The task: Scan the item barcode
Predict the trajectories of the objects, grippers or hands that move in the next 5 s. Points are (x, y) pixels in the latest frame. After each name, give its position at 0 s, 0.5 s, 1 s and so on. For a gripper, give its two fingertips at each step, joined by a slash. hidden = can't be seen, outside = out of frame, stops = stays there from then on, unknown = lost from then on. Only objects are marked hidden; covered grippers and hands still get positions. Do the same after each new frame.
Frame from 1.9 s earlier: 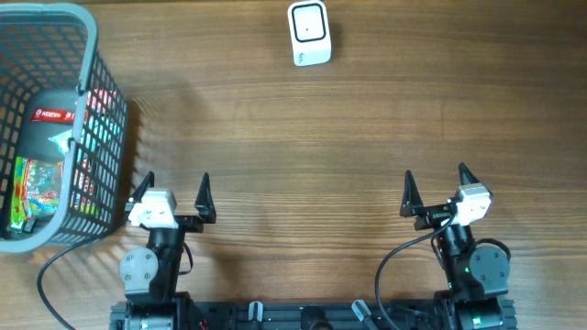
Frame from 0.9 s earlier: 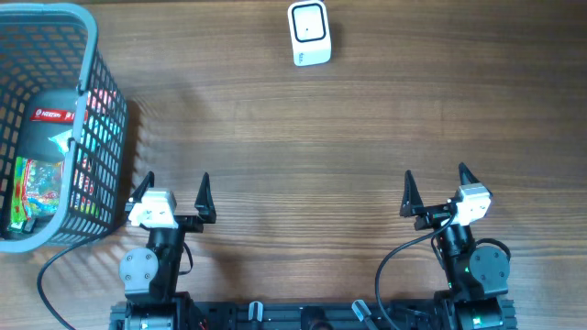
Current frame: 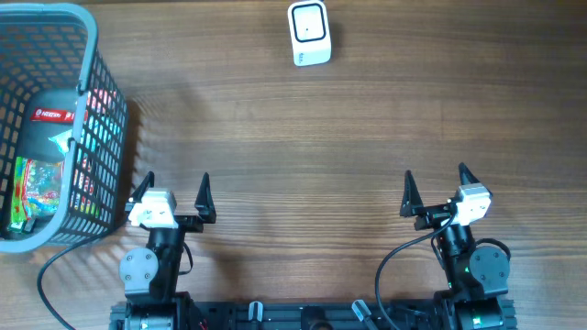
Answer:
teal wipes packet: (81, 139) (81, 139) (81, 139) (81, 139) (81, 139) (61, 115) (36, 85) (42, 53) (162, 37) (258, 109) (292, 127)
left gripper: (150, 171)/(206, 172) (150, 171)/(206, 172) (103, 172)/(183, 172) (76, 139)/(127, 146) (49, 106)/(70, 119) (30, 92)/(43, 105) (14, 83)/(24, 93) (29, 67)/(40, 76) (165, 48)/(179, 53) (259, 105)/(265, 114) (294, 115)/(297, 127)

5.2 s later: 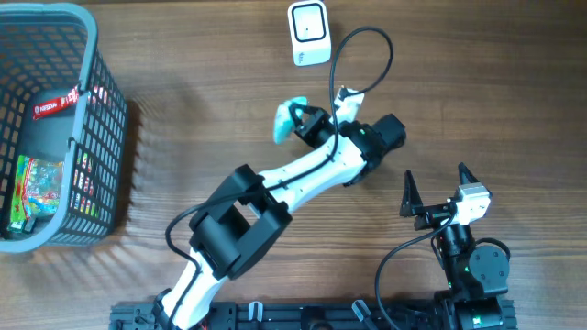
teal wipes packet: (288, 119) (238, 104) (263, 127) (288, 149) (290, 153) (284, 151) (281, 150) (280, 149) (287, 153) (320, 166) (354, 176)
left gripper: (293, 107)/(295, 119) (240, 94)/(243, 105) (264, 114)/(275, 121) (288, 133)/(306, 137) (292, 139)/(301, 159) (285, 138)/(294, 151) (281, 140)/(293, 152) (278, 139)/(291, 151) (285, 145)/(295, 158) (317, 162)/(327, 175) (247, 142)/(259, 155)

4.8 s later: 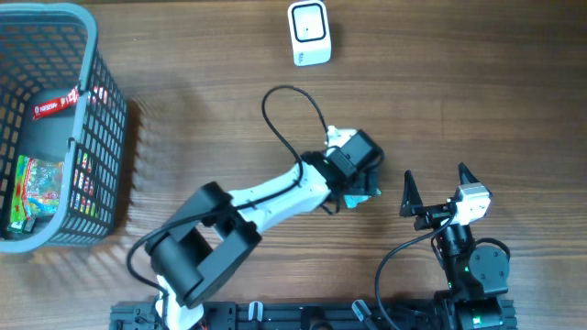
green Haribo candy bag: (53, 189) (53, 189) (53, 189) (59, 187) (72, 171) (74, 168) (50, 149) (71, 88) (189, 117) (254, 138) (277, 135)
left gripper: (351, 173)/(361, 185) (91, 96)/(105, 110) (50, 149)/(55, 179) (62, 170)/(66, 191) (62, 164)/(66, 177) (61, 162)/(65, 172) (44, 152)/(48, 163) (62, 102)/(73, 110) (185, 119)/(191, 129) (255, 136)/(257, 147) (276, 140)/(277, 151)

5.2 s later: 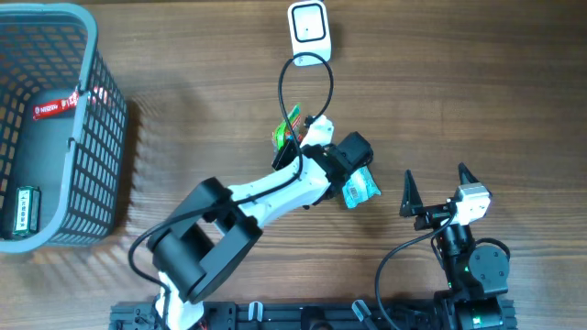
green Haribo candy bag: (288, 133) (262, 118) (202, 133) (281, 176) (253, 196) (239, 197) (252, 175) (269, 171) (278, 172) (280, 174) (293, 181)
left gripper: (284, 142)/(286, 152) (259, 128)/(262, 138) (205, 130)/(205, 141) (272, 160)/(272, 171) (246, 182)/(253, 187) (247, 177)/(265, 179) (271, 131)/(296, 134) (271, 122)/(287, 130) (265, 154)/(275, 164) (238, 135)/(252, 139) (262, 157)/(258, 174)

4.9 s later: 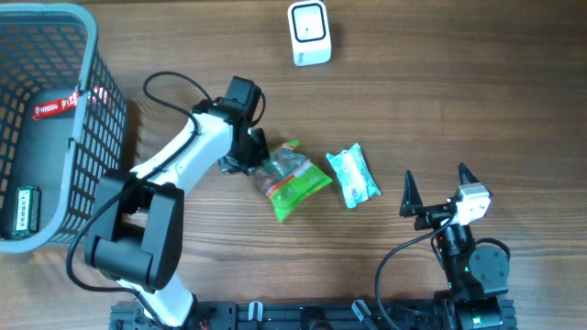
teal wipes packet: (353, 175) (355, 175) (358, 174) (371, 162) (375, 158) (384, 156) stops
green Haribo candy bag: (290, 179) (307, 190) (324, 201) (330, 176) (320, 168) (335, 170) (341, 171) stops
red Nescafe stick sachet: (58, 105) (58, 105) (58, 105) (58, 105) (58, 105) (58, 105) (58, 105) (58, 105) (58, 105) (58, 105) (71, 112)
left gripper: (257, 152)/(253, 169) (282, 177)/(278, 196) (306, 202)/(303, 223) (339, 185)/(336, 204) (288, 150)/(292, 163) (301, 144)/(302, 158) (151, 80)/(161, 94) (41, 54)/(60, 65) (51, 73)/(62, 88) (66, 90)/(66, 112) (62, 94)/(62, 115)

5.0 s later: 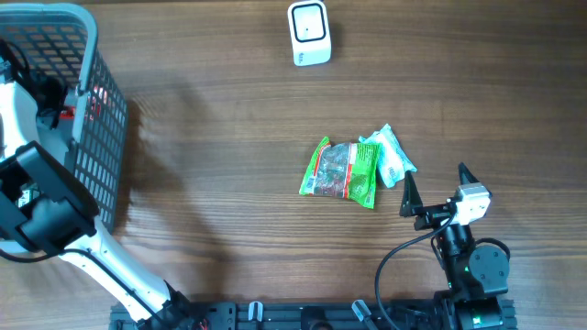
red Nescafe stick sachet: (71, 112) (71, 112) (68, 146) (59, 137) (65, 111) (271, 160) (285, 182) stops
small red and white packet: (94, 96) (94, 96) (94, 96) (94, 96) (94, 96) (94, 96) hidden hidden hidden (91, 97) (64, 89)
left gripper: (62, 94)/(62, 115) (68, 103)/(68, 119) (60, 115)/(60, 133) (61, 129)/(62, 142) (61, 99)/(64, 114) (237, 107)/(247, 131) (175, 63)/(189, 84) (143, 73)/(152, 94) (111, 83)/(116, 103) (84, 88)/(87, 107) (51, 79)/(62, 100)

